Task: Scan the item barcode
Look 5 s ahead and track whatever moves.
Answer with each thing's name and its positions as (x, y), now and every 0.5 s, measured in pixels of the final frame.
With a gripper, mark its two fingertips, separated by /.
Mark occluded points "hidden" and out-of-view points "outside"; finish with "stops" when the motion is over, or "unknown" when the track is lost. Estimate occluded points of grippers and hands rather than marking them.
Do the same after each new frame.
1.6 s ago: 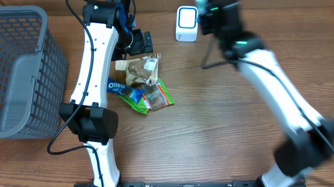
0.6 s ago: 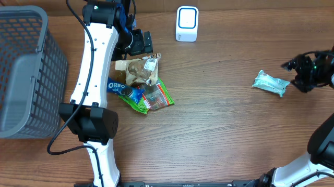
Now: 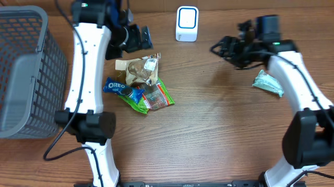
beige and brown snack pouch: (138, 71) (138, 71) (138, 71) (165, 70) (181, 72) (189, 73) (187, 74) (190, 75) (195, 74) (193, 74) (194, 76)
green snack bag: (148, 96) (148, 96) (148, 96) (148, 99) (148, 102) stops
blue Oreo pack: (124, 90) (122, 90) (121, 89) (122, 87) (124, 84) stops
robot's left gripper: (122, 55)/(148, 46) (33, 59)/(62, 34) (27, 60)/(56, 35) stops
robot's right gripper: (208, 51)/(220, 57) (154, 69)/(169, 76) (145, 83)/(150, 85) (184, 83)/(184, 83) (196, 71)/(219, 75) (172, 76)/(192, 90) (182, 73)/(196, 87) (191, 80)/(209, 82) (198, 68)/(215, 73) (194, 72)/(199, 76) (192, 72)/(196, 74)

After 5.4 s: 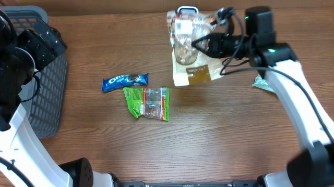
beige and brown snack pouch: (195, 48) (203, 43) (205, 31) (207, 18) (209, 24) (204, 22) stops
robot's right gripper: (193, 44)/(196, 44) (202, 39)/(205, 39) (205, 28)/(209, 28) (205, 9)/(208, 8) (209, 22)/(210, 21) (203, 20)/(204, 18) (204, 17)/(205, 16) (204, 21)/(204, 20) stops

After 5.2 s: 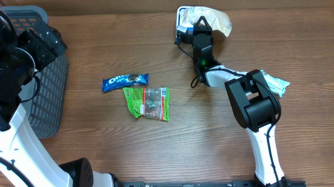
beige and brown snack pouch: (206, 21) (237, 36) (269, 51) (289, 76) (301, 96) (307, 100) stops
green snack bag: (148, 103) (148, 103) (148, 103) (148, 103) (148, 103) (148, 103) (148, 103) (148, 103) (149, 103) (150, 103) (159, 104)
robot's right gripper: (203, 20)/(203, 19) (207, 3)/(207, 3) (282, 27)/(282, 27) (297, 70)/(298, 71) (281, 70)/(290, 80) (203, 65)/(211, 68) (148, 110)/(155, 110) (162, 108)/(168, 109) (155, 94)/(161, 95) (127, 108)/(134, 107) (160, 116)/(170, 114)

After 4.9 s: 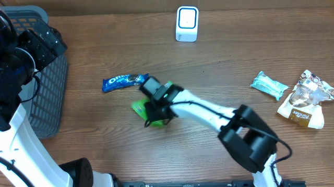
green snack bag: (156, 104) (168, 103) (168, 103) (166, 103) (163, 99) (169, 90) (176, 81) (181, 83) (184, 94) (187, 104) (188, 106)
robot's right gripper: (150, 117)/(159, 115) (194, 82)/(209, 81) (184, 93)/(200, 102) (164, 102)/(180, 113) (170, 107)/(170, 107) (191, 98)/(191, 98) (191, 80)/(191, 80) (188, 82)/(188, 82) (185, 103)/(185, 103) (189, 103)/(204, 99) (184, 100)/(202, 94)

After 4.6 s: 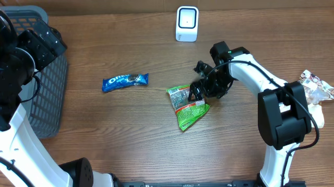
green snack bag: (188, 106) (188, 106) (189, 101) (192, 74) (205, 18) (211, 11) (200, 18) (198, 16) (203, 14) (205, 14) (203, 17)
robot's right gripper: (190, 100)/(207, 96) (182, 103)/(198, 97) (192, 106)/(193, 106) (194, 72)/(194, 72) (216, 24)/(216, 24) (217, 12)/(217, 12) (205, 17)/(205, 17) (204, 15)/(204, 15) (211, 13)/(211, 13) (210, 13)/(210, 13) (207, 14)/(207, 14)

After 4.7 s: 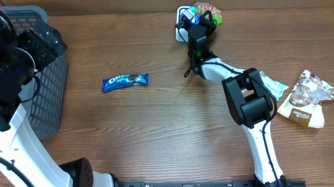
beige and brown snack pouch: (306, 100) (306, 100) (306, 100) (306, 100) (306, 100) (306, 100) (306, 100) (309, 101) (316, 103) (319, 102) (319, 102)
green snack bag: (205, 15) (202, 18) (200, 21) (199, 23) (199, 23) (242, 33) (285, 43) (306, 68) (299, 96) stops
robot's right gripper: (209, 14)/(209, 14) (206, 17)/(206, 17) (203, 22)/(203, 22) (202, 25)/(202, 25) (202, 23)/(202, 23) (212, 7)/(212, 7) (286, 30)/(286, 30) (318, 69)/(319, 70) (287, 69)/(298, 81) (199, 45)/(209, 47) (142, 74)/(152, 76)

